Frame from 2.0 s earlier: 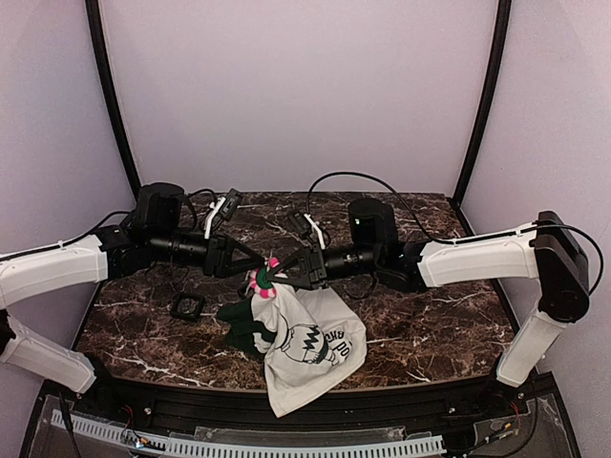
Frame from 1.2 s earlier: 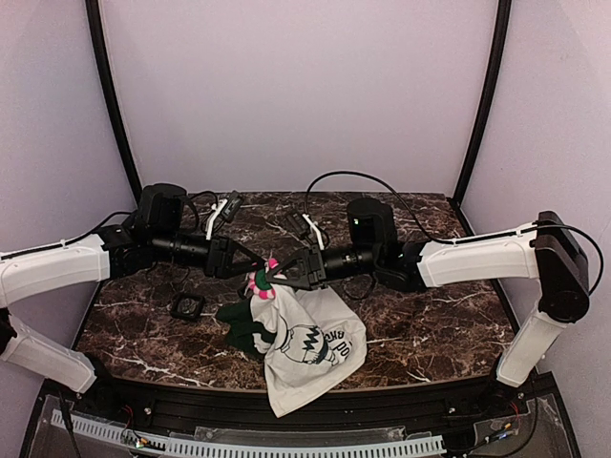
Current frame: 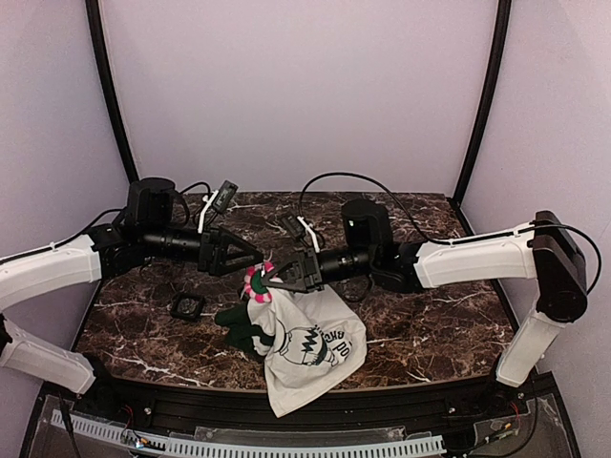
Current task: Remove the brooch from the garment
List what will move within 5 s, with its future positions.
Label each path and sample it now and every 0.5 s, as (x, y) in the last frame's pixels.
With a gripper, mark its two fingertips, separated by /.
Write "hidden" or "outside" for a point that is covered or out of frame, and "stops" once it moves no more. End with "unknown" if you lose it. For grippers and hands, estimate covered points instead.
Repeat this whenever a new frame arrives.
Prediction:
left gripper: (264, 255)/(264, 260) (264, 263)/(263, 268) (265, 266)/(264, 271) (264, 265)/(263, 270) (264, 265)/(263, 270) (268, 273)/(266, 279) (270, 272)/(269, 277) (264, 265)/(264, 270) stops
right gripper: (262, 279)/(263, 283) (263, 277)/(264, 281) (263, 277)/(264, 282) (264, 278)/(264, 282) (264, 278)/(264, 282) (258, 271)/(259, 276) (269, 266)/(270, 271) (275, 274)/(275, 279) (269, 274)/(270, 278) stops

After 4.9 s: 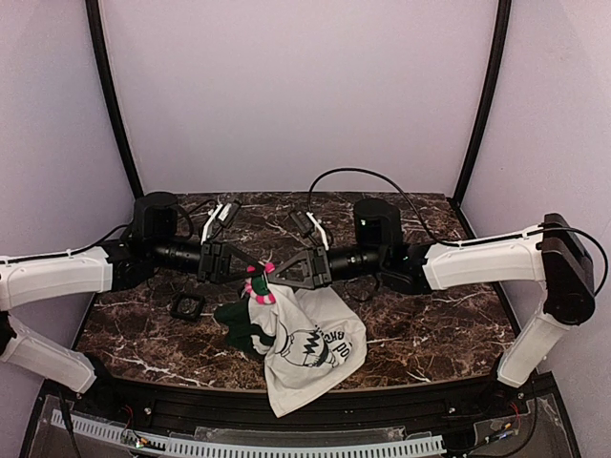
left gripper: (264, 268)/(264, 273) (264, 268)/(263, 275) (264, 268)/(263, 275) (265, 270)/(264, 276) (265, 272)/(264, 278) (265, 273)/(264, 279) (265, 273)/(264, 279) (265, 274)/(264, 279) (264, 279)/(263, 285) (264, 281)/(263, 287) (269, 284)/(268, 290)

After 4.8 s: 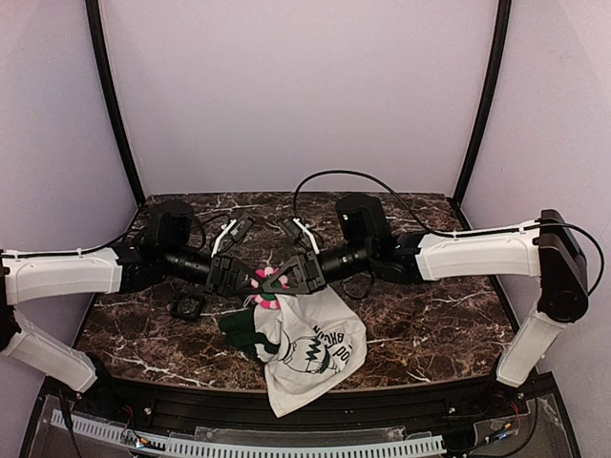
pink and green flower brooch: (269, 287) (270, 287) (270, 288) (270, 288) (267, 295) (266, 302) (269, 302) (274, 297) stops
left gripper: (268, 284)/(267, 290) (270, 284)/(268, 290) (270, 285)/(268, 291) (270, 286)/(268, 291) (268, 293)/(266, 298) (267, 300)/(265, 305) (269, 300)/(267, 306) (273, 295)/(271, 300) stops
right gripper: (264, 284)/(264, 290) (273, 284)/(274, 290) (273, 286)/(273, 292) (271, 287)/(272, 293) (269, 293)/(271, 299) (268, 301)/(270, 307) (262, 299)/(264, 305) (271, 278)/(272, 283) (276, 280)/(277, 285) (276, 284)/(277, 289) (275, 286)/(276, 292)

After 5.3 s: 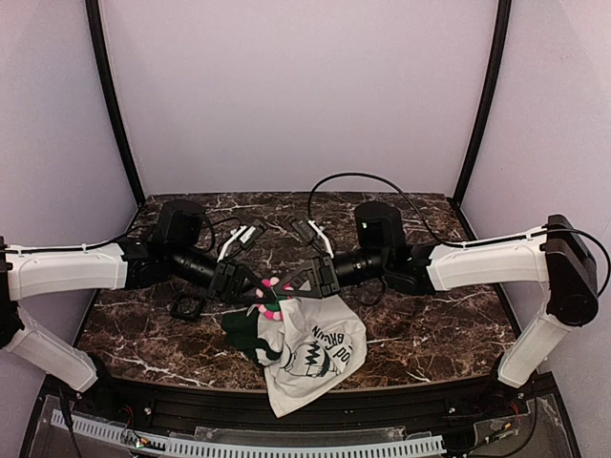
pink and green flower brooch: (273, 299) (274, 301) (275, 304) (275, 307) (274, 312) (274, 306) (284, 275) (287, 260) stops
left gripper: (274, 296)/(272, 302) (275, 298)/(272, 304) (276, 302)/(273, 308) (276, 305)/(273, 310) (274, 309)/(271, 315) (272, 302)/(270, 308) (266, 257)/(266, 262) (280, 256)/(279, 261) (286, 260)/(285, 266) stops
right gripper: (274, 287)/(275, 293) (275, 290)/(275, 296) (276, 293)/(277, 299) (276, 297)/(277, 303) (275, 302)/(276, 308) (276, 296)/(277, 302) (288, 266)/(288, 272) (289, 251)/(288, 257) stops

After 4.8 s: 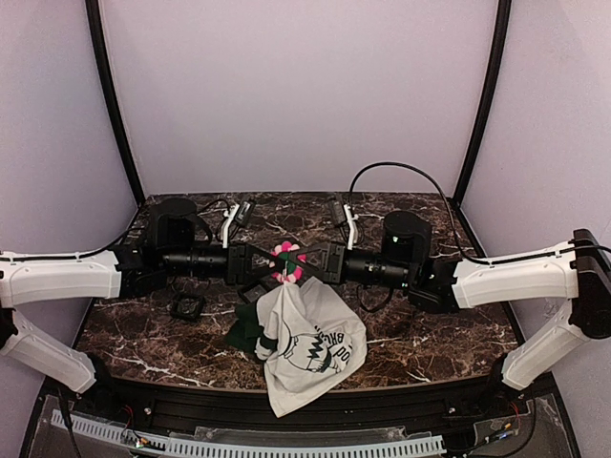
pink and green flower brooch: (287, 262) (292, 264) (293, 265) (286, 259) (277, 265) (273, 272) (272, 274) (271, 275) (267, 275) stops
left gripper: (284, 261)/(284, 267) (286, 262)/(286, 268) (286, 263)/(286, 268) (278, 258)/(278, 263) (271, 265)/(271, 270) (268, 272)/(268, 277) (268, 274)/(268, 278) (269, 276)/(269, 281) (270, 280)/(270, 285) (270, 282)/(270, 286) (268, 284)/(268, 289)
right gripper: (289, 253)/(288, 259) (292, 255)/(292, 260) (298, 279)/(298, 284) (288, 287)/(288, 292) (282, 293)/(282, 298) (274, 294)/(274, 299) (274, 294)/(274, 299) (277, 291)/(277, 296) (280, 284)/(280, 290) (282, 281)/(282, 286) (279, 286)/(279, 291)

